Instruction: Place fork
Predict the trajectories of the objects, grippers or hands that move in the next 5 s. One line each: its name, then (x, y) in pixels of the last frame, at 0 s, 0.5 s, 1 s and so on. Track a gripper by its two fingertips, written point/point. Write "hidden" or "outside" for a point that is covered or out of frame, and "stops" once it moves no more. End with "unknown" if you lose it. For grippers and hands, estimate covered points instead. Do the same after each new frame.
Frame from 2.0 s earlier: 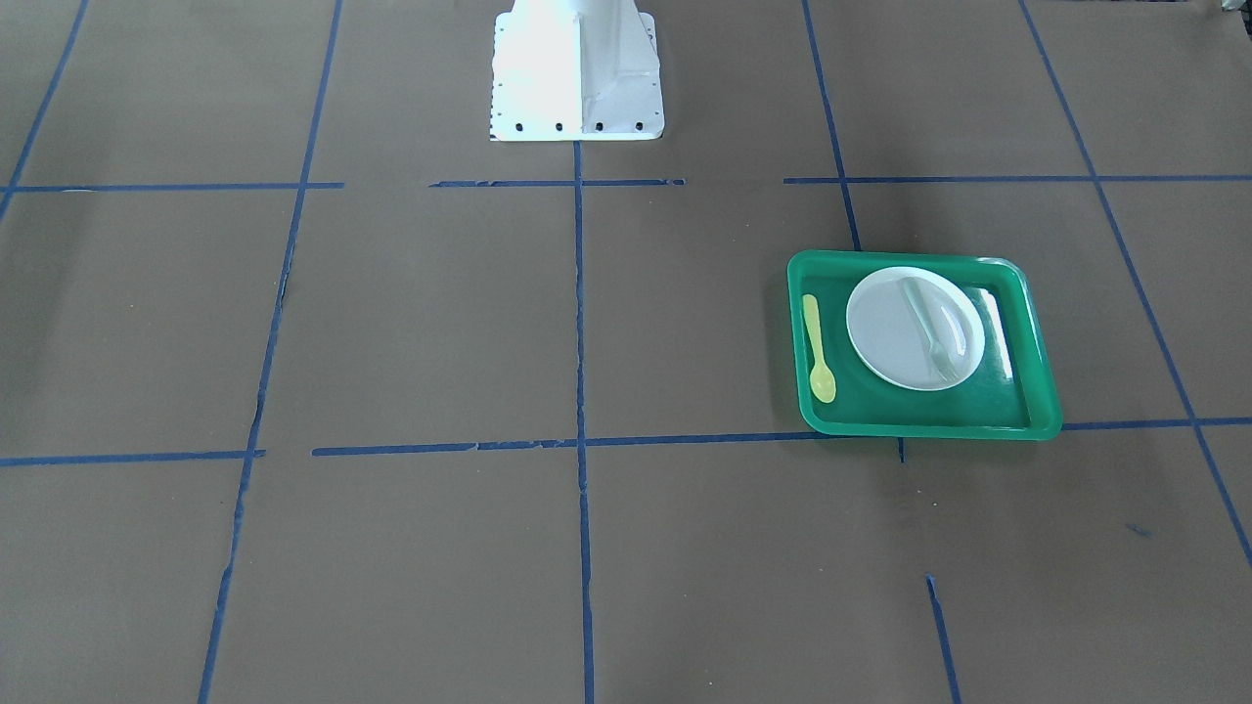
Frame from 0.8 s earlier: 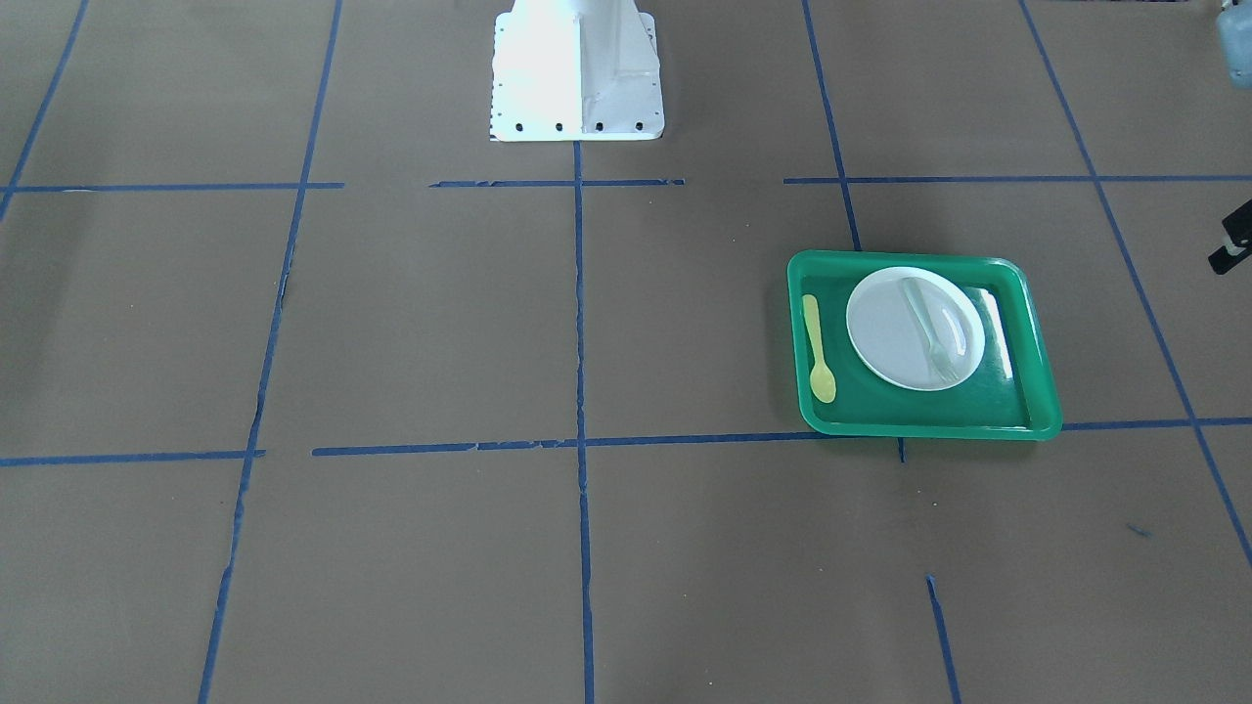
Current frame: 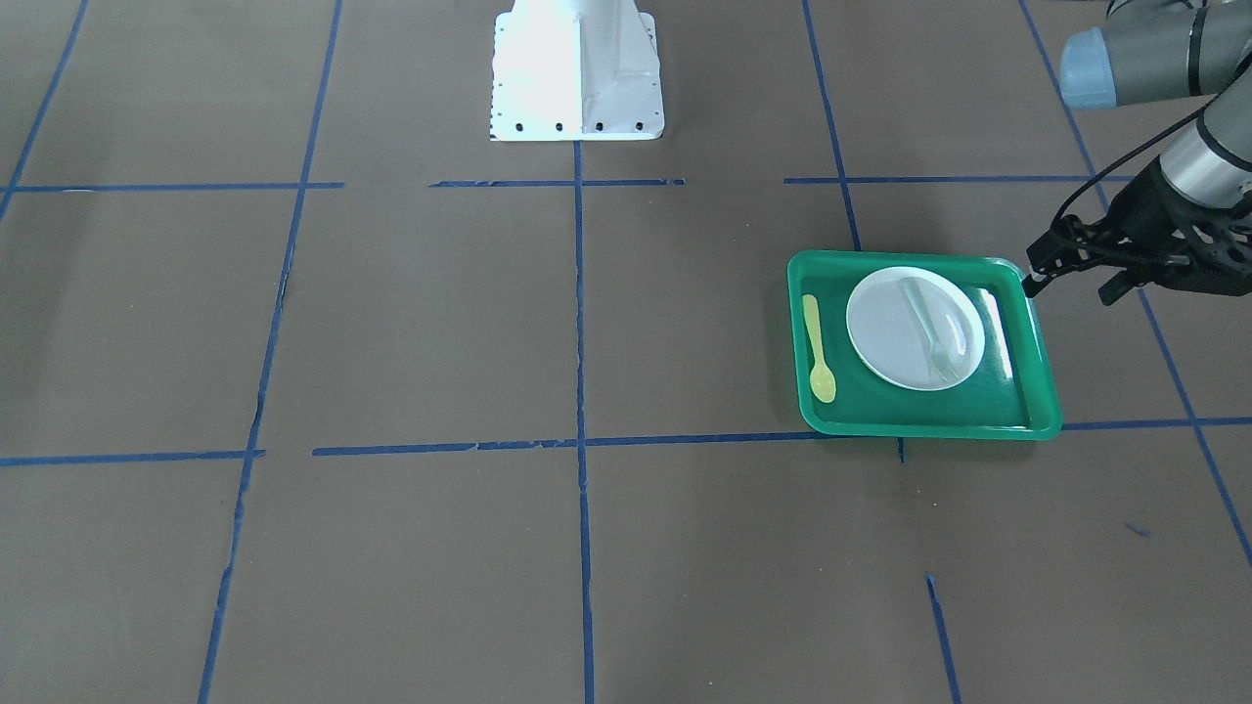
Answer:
pale translucent plastic fork: (927, 327) (927, 327) (927, 327) (927, 327) (927, 327) (927, 327) (924, 328) (922, 329) (954, 331) (987, 334) (1010, 337)
robot's left gripper: (1099, 300)/(1029, 291) (1020, 316)/(954, 313) (989, 325)/(925, 327) (969, 334)/(911, 337) (950, 335)/(900, 337) (942, 336)/(898, 338) (925, 337)/(909, 338) (921, 333)/(911, 333) (944, 328)/(934, 328) (1002, 338)/(992, 337) (1013, 343)/(1000, 342)

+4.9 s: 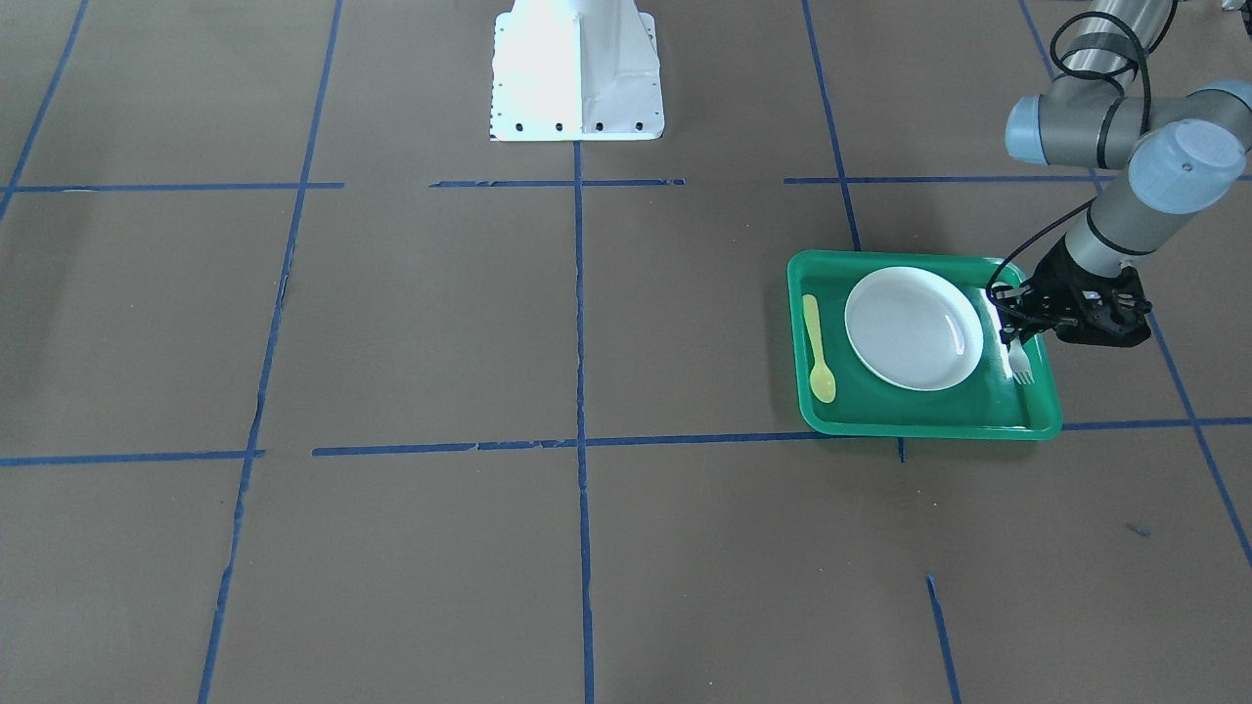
robot's left gripper: (1012, 343)/(1001, 341) (1028, 342)/(990, 338) (1114, 345)/(1041, 334) outside/(1180, 314) outside outside outside outside stops

